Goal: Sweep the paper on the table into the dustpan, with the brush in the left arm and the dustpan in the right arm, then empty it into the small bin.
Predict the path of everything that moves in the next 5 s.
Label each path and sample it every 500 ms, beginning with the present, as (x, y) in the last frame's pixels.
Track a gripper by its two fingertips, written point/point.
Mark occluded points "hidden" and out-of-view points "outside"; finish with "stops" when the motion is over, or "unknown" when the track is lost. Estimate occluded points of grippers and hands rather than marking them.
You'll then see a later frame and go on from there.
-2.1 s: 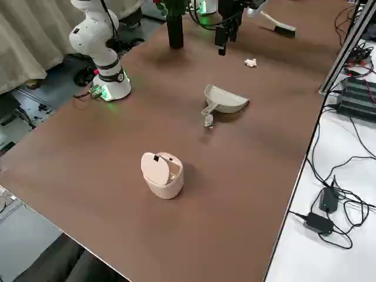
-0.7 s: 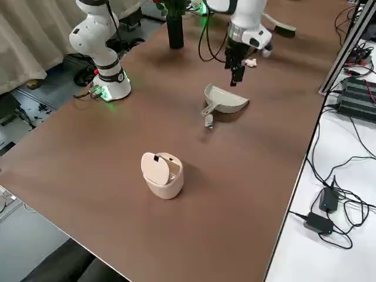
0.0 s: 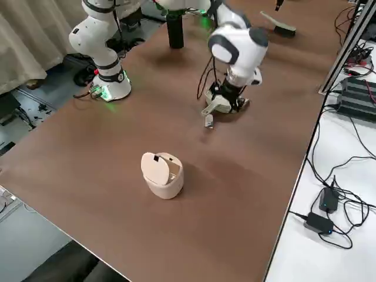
grey-green dustpan: (225, 100) (225, 100) (225, 100) (225, 100) (225, 100) (225, 100) (225, 100) (226, 98) (227, 94) (228, 89) (234, 80)
hand brush with black bristles: (281, 26) (281, 26) (281, 26) (283, 25) (287, 23) (285, 25) (275, 33) (266, 40) (257, 45) (249, 50) (247, 54)
robot's left gripper: (278, 9)/(281, 3) (266, 14)/(270, 9) (263, 16)/(266, 12) (263, 16)/(265, 14) (265, 16)/(266, 14) (270, 13)/(272, 11) (259, 17)/(261, 15) (242, 30)/(244, 28) (233, 33)/(235, 30) (228, 35)/(230, 32) (221, 40)/(224, 38)
robot's right gripper: (229, 111)/(214, 99) (222, 120)/(207, 109) (216, 120)/(201, 108) (215, 112)/(201, 102) (215, 110)/(203, 101) (215, 111)/(203, 104) (214, 112)/(205, 106) (213, 112)/(208, 108) (215, 109)/(210, 106) (219, 100)/(214, 97) (224, 88)/(219, 85)

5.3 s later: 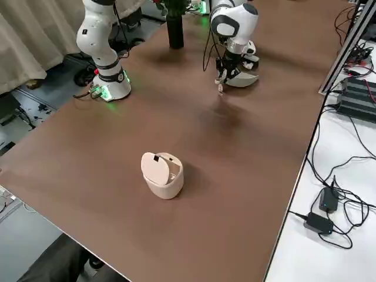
grey-green dustpan: (237, 75) (238, 73) (239, 71) (239, 71) (239, 72) (239, 74) (240, 77) (245, 72) (251, 67) (254, 74) (258, 90)
hand brush with black bristles: (245, 57) (244, 58) (244, 59) (245, 61) (245, 63) (241, 64) (238, 66) (260, 47) (282, 28) (294, 16) (297, 12)
crumpled white paper: (248, 65) (248, 67) (248, 68) (249, 69) (249, 71) (248, 74) (248, 78) (252, 74) (256, 70) (260, 80) (265, 99)
robot's left gripper: (222, 44)/(224, 42) (223, 44)/(225, 42) (220, 47)/(222, 44) (222, 47)/(224, 45) (221, 51)/(223, 49) (219, 53)/(221, 51) (216, 50)/(219, 49) (235, 35)/(237, 34) (261, 17)/(262, 15) (274, 4)/(274, 2) (277, 1)/outside
robot's right gripper: (225, 82)/(220, 79) (226, 76)/(222, 73) (226, 75)/(222, 72) (226, 75)/(222, 72) (224, 76)/(220, 72) (224, 76)/(220, 73) (225, 80)/(221, 76) (227, 78)/(223, 74) (232, 73)/(228, 69) (232, 77)/(229, 72) (231, 86)/(231, 81)

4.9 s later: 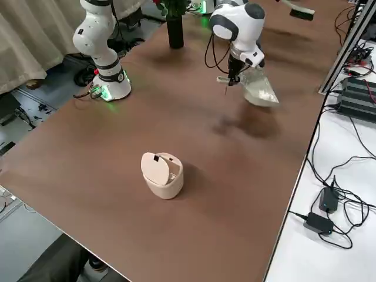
grey-green dustpan: (256, 86) (268, 102) (265, 114) (253, 123) (244, 129) (233, 136) (222, 144) (215, 149) (208, 151) (200, 150) (196, 148)
hand brush with black bristles: (298, 11) (291, 18) (289, 22) stops
crumpled white paper: (264, 95) (269, 112) (260, 123) (240, 130) (228, 133) (217, 137) (204, 144) (193, 151) (184, 153) (177, 152) (173, 153)
robot's left gripper: outside (272, 8)/(273, 6) (271, 11)/(272, 10) (270, 12)/(272, 10) (273, 11)/(275, 8) outside outside outside outside stops
robot's right gripper: (230, 85)/(230, 80) (234, 91)/(236, 86) (247, 91)/(253, 88) (246, 96)/(253, 94) (247, 97)/(254, 97) (241, 100)/(249, 101) (238, 102)/(246, 102) (231, 105)/(239, 106) (222, 112)/(229, 113) (213, 110)/(220, 111) (207, 106)/(213, 107)

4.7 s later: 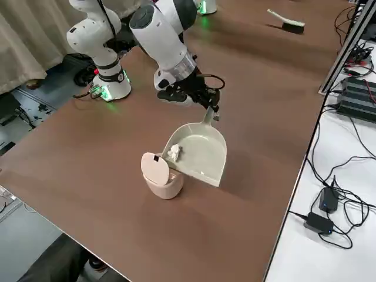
grey-green dustpan: (196, 150) (195, 147) (194, 145) (196, 142) (197, 140) (199, 140) (201, 140) (199, 140) (195, 141) (191, 141) (190, 140)
robot's right gripper: (210, 109)/(216, 110) (205, 105)/(212, 106) (200, 102)/(207, 103) (197, 102)/(203, 102) (199, 97)/(205, 97) (196, 96)/(202, 96) (197, 97)/(203, 96) (189, 97)/(195, 96) (182, 99)/(188, 99) (185, 98)/(190, 98) (182, 98)/(187, 98)

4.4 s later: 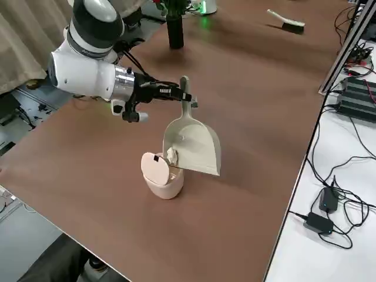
grey-green dustpan: (192, 142) (191, 141) (190, 140) (189, 139) (225, 114) (243, 96) (245, 89) (237, 102) (229, 115) (223, 124) (221, 124)
robot's right gripper: (185, 98)/(190, 98) (182, 98)/(188, 98) (182, 98)/(186, 99) (184, 93)/(191, 93) (207, 75)/(216, 72) (227, 64)/(232, 60) (219, 79)/(216, 75) (215, 118)/(209, 114) (214, 130)/(207, 127) (211, 138)/(204, 136) (206, 141)/(199, 139)

